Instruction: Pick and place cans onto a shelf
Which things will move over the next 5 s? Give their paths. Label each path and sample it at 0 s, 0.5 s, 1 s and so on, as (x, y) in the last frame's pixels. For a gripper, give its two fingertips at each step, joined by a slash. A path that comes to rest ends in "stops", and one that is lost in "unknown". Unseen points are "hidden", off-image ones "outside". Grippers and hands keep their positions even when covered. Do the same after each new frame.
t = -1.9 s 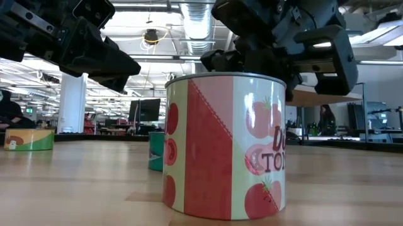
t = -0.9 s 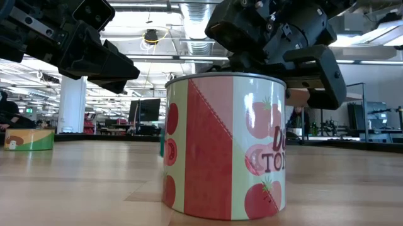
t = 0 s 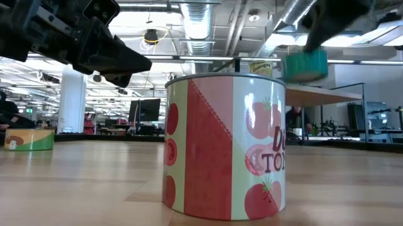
short teal can: (305, 67) (297, 73) (289, 79) (283, 83) stops
robot's left gripper: (150, 65)/(149, 64) (168, 68)/(168, 68) (169, 63)/(169, 63) (168, 66)/(168, 66) (167, 71)/(167, 71) (166, 70)/(166, 70) (169, 66)/(169, 66) (184, 69)/(181, 66) (196, 101)/(191, 101) (191, 110)/(191, 110) (167, 104)/(167, 104)
robot's right gripper: (306, 47)/(306, 47) (311, 54)/(311, 54) (296, 80)/(296, 80) (293, 87)/(295, 88) (298, 74)/(301, 74) (291, 42)/(291, 42) (295, 33)/(295, 34) (306, 34)/(306, 34) stops

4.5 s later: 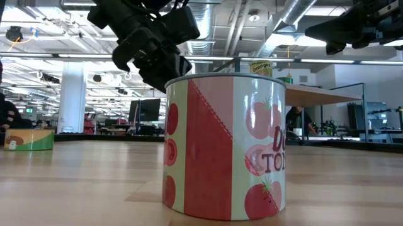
green and red fruit can: hidden (160, 126) (161, 127) (162, 129) (162, 129) (164, 129) (178, 86) (205, 32) (230, 55) (232, 73) (232, 73)
robot's left gripper: (191, 110)/(191, 110) (167, 104)/(167, 104) (168, 112)/(169, 112) (163, 91)/(164, 89) (168, 103)/(169, 103) (166, 119)/(166, 121) (157, 70)/(157, 70) (202, 7)/(202, 7) (233, 45)/(233, 45) (235, 59)/(235, 59) (236, 59)/(236, 58)
robot's right gripper: (307, 30)/(307, 30) (307, 31)/(307, 32) (305, 32)/(305, 33) (302, 55)/(302, 55) (300, 53)/(300, 53) (298, 55)/(297, 55) (297, 56)/(297, 56) stops

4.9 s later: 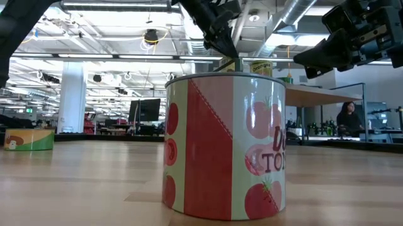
green and red fruit can: (232, 73) (232, 73) (234, 74) (236, 74) (238, 74) stops
robot's left gripper: (236, 59)/(236, 59) (241, 54)/(241, 54) (216, 53)/(216, 53) (223, 65)/(223, 65) (227, 62)/(227, 62) (230, 59)/(230, 59) (244, 51)/(244, 51) (241, 33)/(241, 33) (200, 36)/(200, 36) (148, 57)/(148, 57) (106, 71)/(106, 70)
robot's right gripper: (295, 57)/(295, 57) (295, 57)/(295, 57) (295, 57)/(295, 57) (295, 57)/(295, 57) (295, 57)/(295, 57) (295, 56)/(295, 56) (294, 50)/(294, 51) (295, 45)/(295, 45) (294, 25)/(294, 25) (290, 19)/(290, 19) (301, 31)/(301, 31)

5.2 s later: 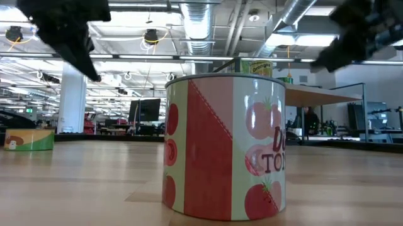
yellow and green mushroom can: (29, 139) (29, 139) (29, 139) (29, 134) (42, 131) (64, 131) (80, 132) (99, 123) (122, 109) (133, 113) (137, 128)
robot's left gripper: (97, 80)/(97, 80) (98, 85)/(98, 85) (49, 112)/(48, 111) (43, 129)/(38, 131) (26, 146)/(26, 147) (70, 95)/(67, 95) (93, 100)/(80, 104) (97, 131)/(78, 137) (112, 125)/(105, 121) (132, 137)/(127, 128) (147, 137)/(140, 125)
robot's right gripper: (312, 65)/(311, 65) (323, 48)/(323, 48) stops

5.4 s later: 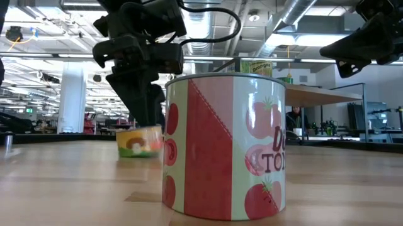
yellow and green mushroom can: (140, 141) (139, 144) (139, 144) (142, 144) (155, 145) (168, 146) (176, 146) hidden hidden (282, 89) (328, 54)
robot's left gripper: (153, 132)/(144, 125) (131, 113)/(127, 111) (106, 137)/(106, 137) (126, 147)/(126, 147) (156, 146)/(156, 146) (162, 115)/(162, 115) (166, 102)/(166, 102) (164, 111)/(164, 111) (163, 112)/(163, 112) (164, 111)/(164, 111) (169, 103)/(169, 103)
robot's right gripper: (323, 49)/(322, 49) (323, 50)/(322, 50) (322, 49)/(322, 50) (313, 43)/(313, 43) (293, 28)/(292, 29) (229, 43)/(227, 49) (185, 106)/(188, 106) (184, 135)/(185, 132) (205, 132)/(204, 132) (281, 73)/(281, 73) (324, 41)/(324, 42)

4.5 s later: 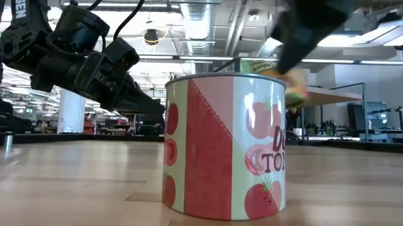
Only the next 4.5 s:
yellow and green mushroom can: (282, 89) (328, 54) (327, 70) (324, 79) (321, 87) stops
robot's left gripper: (164, 111)/(164, 111) (169, 103)/(169, 103) (172, 103)/(172, 103) (171, 104)/(171, 104) (171, 104)/(171, 104) (171, 105)/(171, 105) (166, 117)/(166, 117) (168, 97)/(168, 97) (143, 75)/(136, 75) (33, 15)/outside
robot's right gripper: (281, 73)/(281, 73) (324, 41)/(324, 42) (320, 66)/(320, 66) (312, 80)/(312, 80) (308, 84)/(310, 84) (307, 74)/(309, 74) (288, 62)/(288, 62) (294, 50)/(294, 50) (297, 53)/(297, 53) (301, 46)/(300, 46)

